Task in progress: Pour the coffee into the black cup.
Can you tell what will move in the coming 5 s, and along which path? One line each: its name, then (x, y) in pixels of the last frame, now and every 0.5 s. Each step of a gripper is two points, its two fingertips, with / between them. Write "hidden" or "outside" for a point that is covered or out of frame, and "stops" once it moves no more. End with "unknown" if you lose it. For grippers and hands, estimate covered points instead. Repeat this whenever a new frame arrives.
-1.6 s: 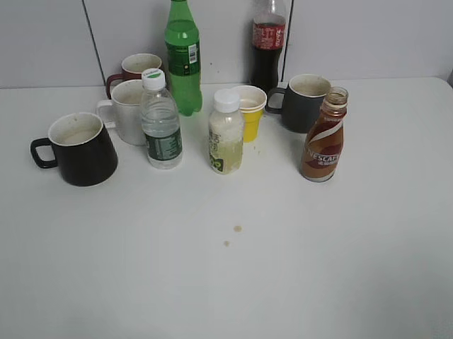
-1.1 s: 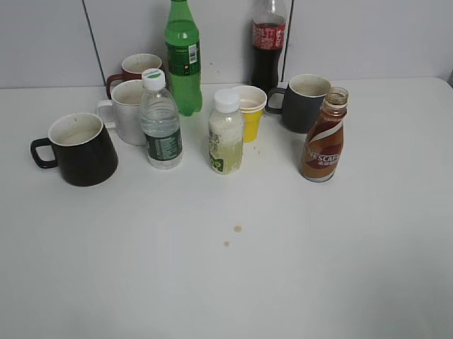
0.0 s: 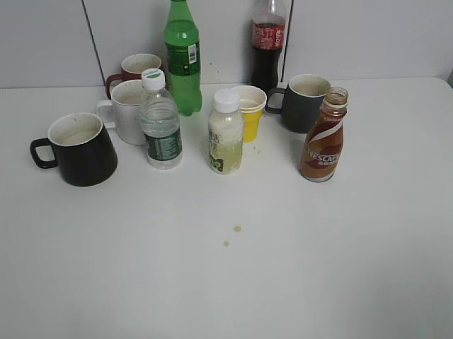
black mug: (79, 149) (79, 149) (79, 149) (79, 149) (79, 149) (79, 149) (79, 148) (82, 145) (87, 145) (85, 146) (83, 147)
robot's left gripper: outside outside outside outside/(16, 148) outside/(31, 163) (22, 161)/(48, 160) (32, 148)/(56, 147) (40, 139)/(58, 139) (42, 151)/(61, 152) (38, 148)/(56, 148) (35, 148)/(54, 148)
robot's right gripper: outside outside outside (390, 87)/(437, 79) (362, 145)/(405, 133) (355, 167)/(395, 155) stops

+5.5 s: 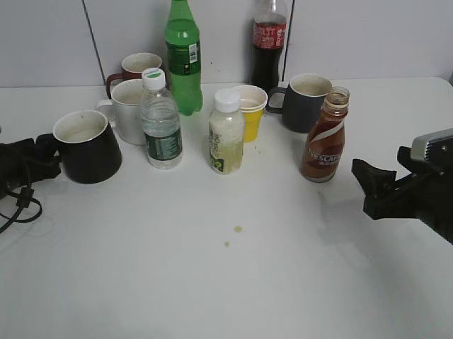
black mug: (83, 147) (83, 147) (83, 147) (83, 146) (84, 145) (89, 143) (94, 140) (91, 138) (77, 144) (93, 160) (138, 162)
brown Nescafe coffee bottle: (324, 138) (324, 138) (324, 138) (324, 138) (324, 138) (324, 138) (324, 138) (324, 138) (324, 138) (325, 137) (320, 112)
robot's left gripper: (33, 144)/(52, 144) (34, 148)/(52, 148) (38, 147)/(55, 148) (39, 142)/(56, 142) (43, 142)/(60, 142) (54, 128)/(71, 129) (72, 121)/(81, 122) (75, 119)/(77, 119) (45, 133)/(48, 133) (52, 135)/(55, 136) (118, 149)/(120, 150)
robot's right gripper: (358, 165)/(398, 155) (358, 165)/(398, 155) (358, 165)/(398, 155) (358, 165)/(398, 155) (358, 165)/(398, 155) (358, 165)/(398, 155) (358, 165)/(398, 155) (335, 161)/(372, 148) (310, 150)/(343, 138) (300, 152)/(328, 142) (300, 146)/(326, 134)

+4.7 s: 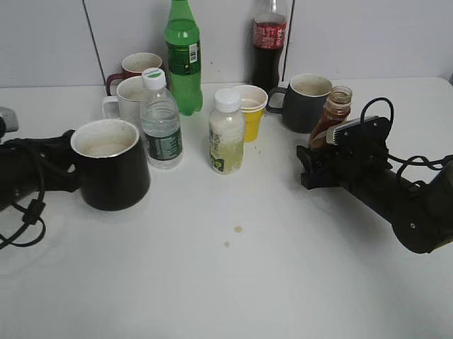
black mug: (105, 165) (157, 160) (197, 166) (217, 175) (221, 180) (224, 188) (224, 188) (209, 179) (146, 154) (73, 150) (84, 149)
brown Nescafe coffee bottle: (326, 136) (317, 99) (296, 82) (275, 88) (271, 94) (270, 97) (272, 93) (285, 77) (312, 77) (338, 130) (329, 129)
robot's left gripper: (78, 141)/(81, 141) (136, 139)/(138, 140) (185, 133)/(188, 134) (197, 138)/(199, 139) (206, 138)/(208, 140) (210, 143)/(212, 145) (210, 143)/(212, 145) (203, 138)/(205, 139) (102, 126)/(104, 126) (35, 137)/(38, 137) (52, 138)/(54, 138)
robot's right gripper: (302, 151)/(328, 142) (294, 115)/(319, 95) (266, 90)/(284, 56) (262, 94)/(270, 58) (264, 94)/(268, 59) (266, 93)/(268, 58) (266, 92)/(268, 58) (265, 86)/(283, 52) (298, 107)/(327, 94) (310, 151)/(339, 144) (303, 143)/(330, 136)

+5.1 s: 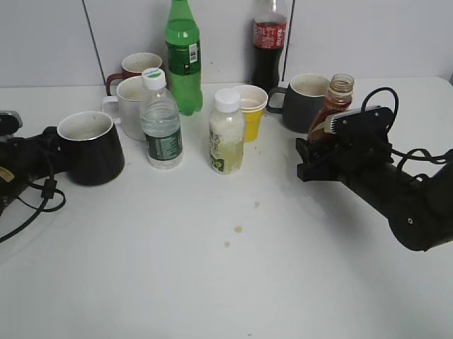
brown Nescafe coffee bottle: (328, 127) (323, 132) (323, 142) (328, 142) stops
robot's left gripper: (53, 138)/(56, 138) (45, 147)/(62, 147) (35, 160)/(54, 160) (9, 184)/(31, 180) (2, 181)/(24, 176) outside outside stops
robot's right gripper: (302, 143)/(330, 135) (298, 150)/(325, 142) (297, 163)/(328, 154) (318, 187)/(351, 178) (353, 203)/(392, 192) (435, 229)/outside outside outside stops

